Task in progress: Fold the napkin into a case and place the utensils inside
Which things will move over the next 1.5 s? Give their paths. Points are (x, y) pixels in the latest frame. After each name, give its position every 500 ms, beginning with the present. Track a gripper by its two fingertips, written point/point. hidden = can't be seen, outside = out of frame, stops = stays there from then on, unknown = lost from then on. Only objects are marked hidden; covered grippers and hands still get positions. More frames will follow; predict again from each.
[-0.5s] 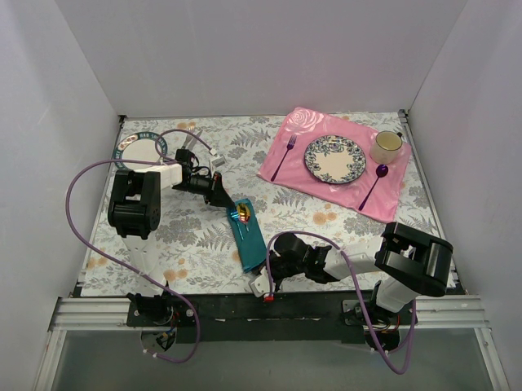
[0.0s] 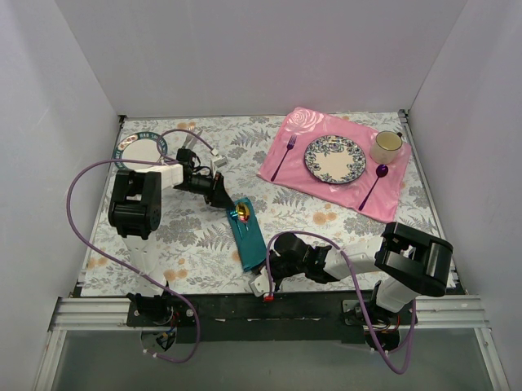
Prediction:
robot's left gripper: (234, 205)/(236, 207) (235, 199)/(237, 203) (224, 170)/(233, 181) (189, 140)/(207, 145)
robot's right gripper: (252, 270)/(252, 270) (252, 270)/(252, 270) (258, 274)/(254, 268) (266, 274)/(255, 248)

